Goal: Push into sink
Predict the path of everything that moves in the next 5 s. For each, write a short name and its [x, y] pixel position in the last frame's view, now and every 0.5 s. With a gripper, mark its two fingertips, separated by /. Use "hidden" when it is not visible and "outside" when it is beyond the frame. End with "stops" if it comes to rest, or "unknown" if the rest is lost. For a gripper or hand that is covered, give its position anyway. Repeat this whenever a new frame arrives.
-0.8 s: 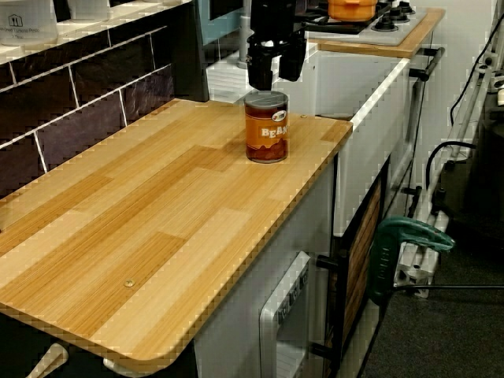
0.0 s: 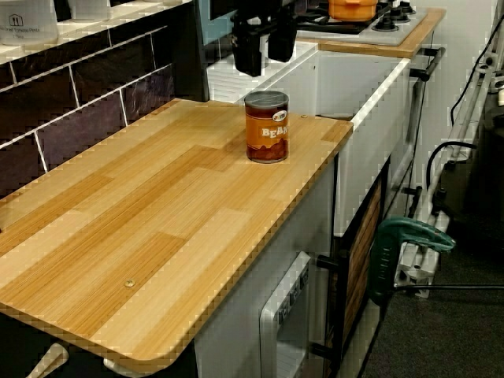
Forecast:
orange can of beans: [266, 128] [266, 128] [266, 128] [266, 128] [270, 121] [272, 112] [265, 94] hidden hidden hidden hidden
black robot gripper: [250, 74]/[280, 61] [246, 100]/[277, 85] [243, 125]/[275, 109] [240, 151]/[272, 134] [239, 161]/[270, 143] [239, 161]/[268, 142] [237, 130]/[263, 116] [242, 114]/[267, 102] [252, 108]/[277, 97] [260, 104]/[286, 93] [263, 107]/[289, 97]

